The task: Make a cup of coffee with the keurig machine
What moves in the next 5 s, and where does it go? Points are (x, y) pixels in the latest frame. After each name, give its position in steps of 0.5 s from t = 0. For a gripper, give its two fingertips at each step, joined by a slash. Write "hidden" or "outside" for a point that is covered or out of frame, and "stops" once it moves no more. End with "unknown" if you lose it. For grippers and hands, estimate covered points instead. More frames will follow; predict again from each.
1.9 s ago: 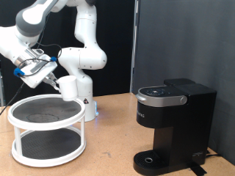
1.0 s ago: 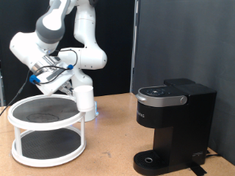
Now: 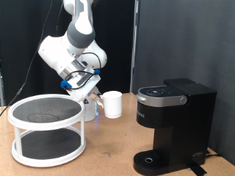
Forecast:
white mug: (112, 105) (115, 114) (119, 124) (122, 134) (132, 134) (141, 137) (145, 141) (145, 144) (145, 148) (145, 151) (145, 151)
gripper: (100, 99)/(100, 99) (101, 112)/(101, 112) (105, 122)/(105, 122) (111, 126)/(111, 126) (121, 126)/(121, 126) (129, 128)/(129, 128) (133, 131)/(133, 131) (134, 136)/(134, 136) (135, 139)/(135, 139) (135, 139)/(135, 140) (130, 131)/(127, 141)

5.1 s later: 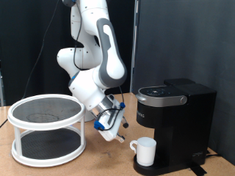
gripper: (127, 128)/(125, 139) (123, 122)/(120, 133) (122, 107)/(121, 117) (123, 94)/(122, 105) (127, 77)/(129, 86) (130, 60)/(132, 65) (133, 53)/(136, 56) (139, 56)/(146, 54) (139, 61)/(149, 59) (148, 60)/(160, 60) (150, 65)/(164, 68)

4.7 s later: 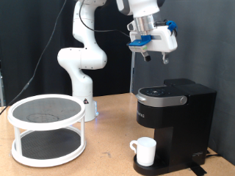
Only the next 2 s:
gripper: (150, 61)/(163, 63) (150, 67)/(164, 71) (151, 74)/(158, 76) (154, 82)/(154, 82) (154, 89)/(154, 89)

